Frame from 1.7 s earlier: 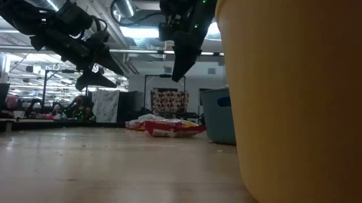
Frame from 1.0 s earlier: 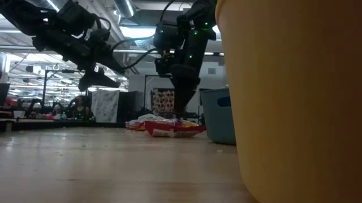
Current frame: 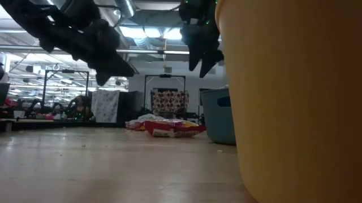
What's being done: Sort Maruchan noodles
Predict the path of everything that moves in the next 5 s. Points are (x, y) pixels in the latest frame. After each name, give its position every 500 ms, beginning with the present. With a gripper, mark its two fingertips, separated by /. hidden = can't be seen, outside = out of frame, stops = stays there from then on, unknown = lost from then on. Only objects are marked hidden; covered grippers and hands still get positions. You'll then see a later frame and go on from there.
red Maruchan noodle packet: (174, 129) (174, 129) (173, 125) (167, 115) (191, 128) (189, 127) (183, 124) (183, 123) (181, 121) (181, 121) (188, 129)
robot's left gripper: (133, 73)/(133, 71) (148, 99)/(148, 99) (153, 126)/(153, 126) (147, 133)/(147, 133) (164, 95)/(164, 95) (173, 121)/(173, 121) (166, 129)/(166, 129) (165, 130)/(165, 130) (164, 130)/(164, 130) (158, 137)/(158, 137) (153, 131)/(153, 131)
robot's right gripper: (191, 63)/(201, 70) (181, 61)/(195, 71) (183, 66)/(198, 75) (166, 75)/(185, 87) (170, 57)/(189, 69) (178, 56)/(197, 67) (183, 76)/(204, 86) (184, 82)/(205, 92) (191, 92)/(212, 102) (186, 96)/(205, 108) (180, 100)/(199, 112)

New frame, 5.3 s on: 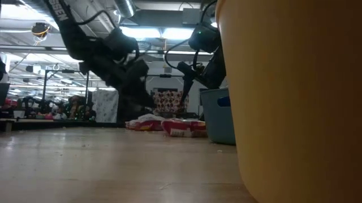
red Maruchan noodle packet: (188, 129) (188, 129) (188, 129) (187, 128) (187, 126) (184, 120) (180, 112) (191, 120) (203, 128) (207, 128) (209, 127)
robot's left gripper: (157, 105)/(157, 105) (166, 112)/(166, 112) (159, 125)/(159, 125) (174, 108)/(174, 108) (169, 123)/(169, 123) (166, 128)/(166, 128) (163, 133)/(163, 133) (175, 98)/(175, 98) (188, 116)/(188, 116) (183, 127)/(183, 127) (195, 94)/(195, 94)
robot's right gripper: (179, 99)/(198, 111) (179, 99)/(198, 111) (179, 99)/(198, 111) (179, 99)/(198, 112) (178, 98)/(197, 112) (190, 80)/(208, 93) (183, 85)/(201, 98) (188, 82)/(205, 94) (189, 82)/(207, 94) (194, 87)/(212, 97) (199, 83)/(217, 92)

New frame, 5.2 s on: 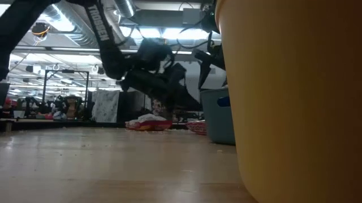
red Maruchan noodle packet: (209, 127) (210, 122) (219, 128) (217, 128) (217, 128) (215, 127) (212, 124) (213, 127) (213, 127) (213, 127) (205, 127)
robot's left gripper: (204, 107)/(204, 107) (193, 132)/(193, 132) (191, 132)/(191, 132) (199, 106)/(199, 106) (209, 114)/(209, 114) (202, 127)/(202, 127) (193, 138)/(193, 138) (192, 138)/(192, 138) (183, 121)/(183, 121) (165, 108)/(165, 108) (161, 108)/(161, 108)
robot's right gripper: (199, 83)/(217, 91) (202, 85)/(220, 93) (205, 87)/(223, 94) (203, 83)/(221, 90) (203, 83)/(221, 91) (203, 83)/(221, 91) (203, 83)/(221, 91) (206, 85)/(224, 92) (217, 91)/(236, 95) (220, 107)/(240, 110) (223, 118)/(244, 120)

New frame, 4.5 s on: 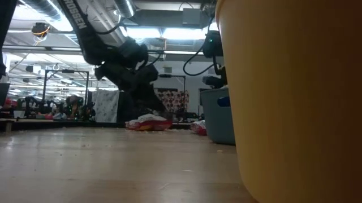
red Maruchan noodle packet: (213, 127) (205, 127) (198, 127) (193, 127) (193, 127) (193, 127) (193, 127) (192, 127) (189, 127) (187, 127) (185, 127)
robot's left gripper: (165, 108)/(165, 108) (161, 108)/(161, 108) (164, 108)/(164, 108) (177, 95)/(177, 95) (185, 93)/(185, 93) (192, 114)/(192, 114) (187, 127)/(187, 127) (183, 131)/(183, 131) (175, 130)/(175, 130) (173, 130)/(173, 130) (171, 124)/(171, 124)
robot's right gripper: (220, 107)/(240, 110) (223, 118)/(244, 120) (202, 110)/(220, 117) (201, 100)/(219, 106) (206, 103)/(224, 108) (209, 105)/(227, 109) (194, 96)/(210, 104) (195, 97)/(211, 105) stops

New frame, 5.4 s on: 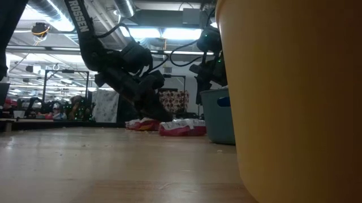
red Maruchan noodle packet: (183, 127) (183, 127) (183, 127) (182, 127) (181, 127) (180, 126) (179, 125) (179, 124) (179, 121) (178, 119) (174, 114)
robot's left gripper: (170, 122)/(170, 122) (172, 106)/(172, 106) (171, 111)/(171, 111) (164, 119)/(164, 119) (158, 124)/(158, 124) (157, 125)/(157, 125) (157, 125)/(157, 125) (156, 126)/(156, 126) (157, 125)/(157, 125) (158, 110)/(158, 110) (150, 91)/(150, 91)
robot's right gripper: (197, 98)/(212, 105) (197, 98)/(212, 104) (196, 98)/(211, 104) (196, 98)/(211, 104) (184, 89)/(199, 99) (183, 99)/(198, 110) (180, 104)/(195, 117) (171, 111)/(185, 127) (170, 109)/(176, 117) (170, 109)/(176, 116) (166, 103)/(172, 111)

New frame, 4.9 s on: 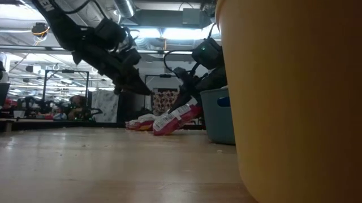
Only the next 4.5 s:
red Maruchan noodle packet: (177, 118) (164, 96) (163, 93) (173, 91) (201, 59) hidden hidden hidden hidden hidden
robot's left gripper: (151, 93)/(151, 93) (144, 97)/(144, 97) (145, 89)/(145, 89) (141, 67)/(142, 65) (132, 43)/(132, 43) stops
robot's right gripper: (168, 106)/(174, 114) (156, 80)/(161, 89) (157, 79)/(162, 87) (164, 78)/(170, 85) (195, 44)/(200, 54) outside outside outside outside outside

